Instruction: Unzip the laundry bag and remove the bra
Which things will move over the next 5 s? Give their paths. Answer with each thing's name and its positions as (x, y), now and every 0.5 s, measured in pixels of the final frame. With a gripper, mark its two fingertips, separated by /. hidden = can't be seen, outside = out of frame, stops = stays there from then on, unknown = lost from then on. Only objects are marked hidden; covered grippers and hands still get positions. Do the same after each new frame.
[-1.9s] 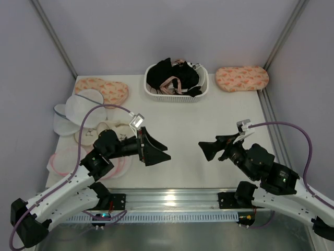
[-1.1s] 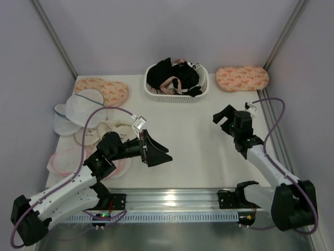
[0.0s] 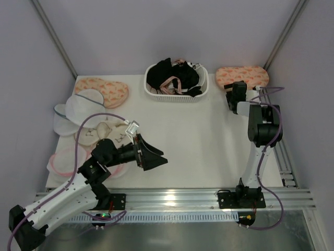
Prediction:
orange patterned laundry bag: (242, 78) (241, 78) (241, 88) (223, 118) (199, 128) (185, 128) (181, 127) (181, 127) (181, 127) (180, 126) (179, 129)
robot's left gripper: (163, 153)/(167, 160) (162, 155)/(167, 161) (161, 155)/(166, 161) (158, 154)/(162, 161) (156, 154)/(160, 162) (154, 155)/(159, 162) (165, 154)/(173, 154) (182, 156)/(195, 150) (185, 148)/(195, 139) (188, 140)/(189, 139) (186, 138)/(186, 138)
robot's right gripper: (227, 88)/(231, 102) (229, 82)/(231, 90) (231, 97)/(231, 98) (226, 124)/(227, 124) (197, 144)/(198, 144) (167, 126)/(174, 132) (196, 119)/(207, 124) (214, 131)/(228, 136) (224, 136)/(238, 141) (221, 139)/(235, 143) (207, 148)/(221, 149)

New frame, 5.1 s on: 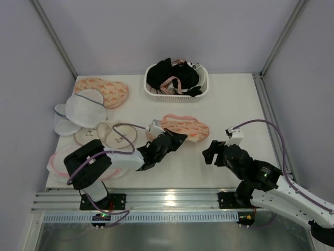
orange patterned laundry bag: (178, 130) (173, 134) (173, 135) (173, 135) (176, 138) (176, 141) (181, 131) (180, 134) (180, 137) (185, 136) (178, 134)
robot's left gripper: (186, 135)/(186, 135) (181, 143)/(181, 143) (181, 144)/(181, 144) (183, 146)/(183, 146) (185, 148)/(185, 148) (179, 153)/(179, 153) (182, 139)/(182, 139) (181, 146)/(181, 146) (180, 146)/(180, 146) (173, 146)/(185, 142) (173, 162)/(185, 156)
robot's right gripper: (203, 152)/(217, 152) (188, 159)/(201, 156) (188, 157)/(198, 155) (192, 152)/(196, 152) (202, 152)/(202, 152) (211, 154)/(211, 154) (199, 159)/(207, 158) (190, 160)/(205, 157) (196, 157)/(197, 156) (206, 157)/(207, 157) (188, 158)/(189, 158)

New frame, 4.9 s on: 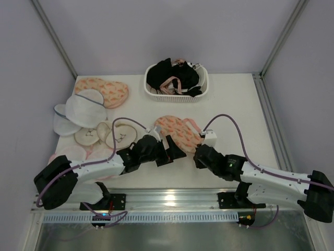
orange patterned laundry bag: (180, 134) (170, 132) (168, 137) (168, 137) (175, 133) (178, 131) (178, 133) (172, 131) stops
robot's left gripper: (173, 160)/(185, 154) (169, 161)/(181, 153) (163, 151)/(172, 141) (174, 150)/(177, 146) (175, 145)/(175, 145) (176, 144)/(176, 144) (176, 145)/(176, 145) (168, 143)/(168, 143) stops
robot's right gripper: (195, 158)/(196, 157) (179, 157)/(179, 157) (180, 162)/(181, 161) (178, 161)/(179, 161) (180, 158)/(181, 157) (183, 156)/(183, 156) (181, 158)/(183, 157) (185, 164)/(194, 162) (171, 160)/(180, 157) (175, 154)/(175, 154) (184, 157)/(184, 157)

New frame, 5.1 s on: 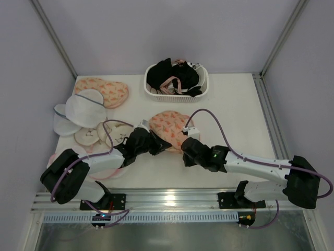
orange patterned laundry bag: (173, 132) (179, 133) (183, 134) (186, 135) (180, 136) (174, 137) (175, 139) (180, 139) (183, 139) (182, 138) (190, 138)
robot's left gripper: (170, 145)/(170, 145) (172, 144)/(172, 144) (175, 145)/(177, 145) (168, 147)/(179, 143) (158, 160)/(169, 153) (164, 165)/(172, 154) (156, 157)/(163, 145) (163, 148)/(164, 148) (161, 145)/(161, 145) (160, 143)/(160, 142) (168, 133)/(172, 130)
robot's right gripper: (185, 158)/(185, 158) (199, 159)/(199, 159) (209, 152)/(209, 152) (209, 152)/(209, 152) (179, 160)/(179, 160) (173, 160)/(173, 160) (172, 162)/(172, 162) (174, 165)/(174, 165) (187, 160)/(187, 160) (208, 158)/(208, 158) (211, 154)/(211, 154)

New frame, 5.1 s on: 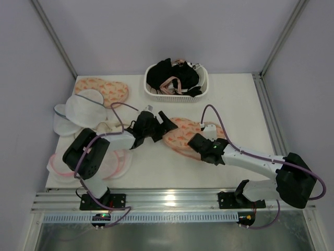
orange patterned laundry bag: (193, 138) (184, 136) (178, 137) (178, 138) (178, 139) (180, 140) (179, 140) (177, 139) (174, 139) (174, 141) (178, 142)
robot's left gripper: (167, 135)/(177, 127) (154, 144)/(164, 134) (161, 156)/(171, 146) (166, 156)/(176, 146) (169, 154)/(178, 144) (175, 145)/(179, 142) (177, 144)/(177, 144) (175, 143)/(175, 143) (169, 141)/(169, 141) (171, 146)/(171, 146) (177, 147)/(177, 147)
robot's right gripper: (209, 154)/(209, 154) (191, 159)/(191, 159) (179, 161)/(179, 161) (178, 161)/(178, 161) (177, 161)/(177, 161) (177, 162)/(177, 162) (179, 165)/(179, 165) (186, 164)/(186, 164) (194, 167)/(194, 167) (202, 163)/(202, 163) (209, 155)/(209, 155)

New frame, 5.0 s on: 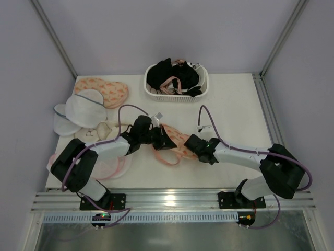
orange patterned laundry bag: (178, 142) (179, 141) (175, 137) (163, 133) (160, 133) (166, 133) (175, 134) (177, 135) (182, 136) stops
robot's left gripper: (177, 147)/(177, 147) (173, 148)/(179, 146) (157, 150)/(167, 144) (154, 164)/(165, 155) (156, 164)/(165, 153) (158, 152)/(161, 149) (160, 150)/(160, 150) (158, 154)/(166, 144) (154, 154)/(163, 144) (140, 152)/(149, 144) (136, 156)/(146, 148)
robot's right gripper: (209, 155)/(209, 155) (211, 154)/(211, 154) (200, 159)/(200, 159) (176, 161)/(176, 161) (169, 159)/(169, 159) (170, 158)/(170, 158) (177, 160)/(177, 160) (190, 161)/(190, 161) (200, 154)/(215, 153) (177, 148)/(190, 144) (159, 145)/(169, 141)

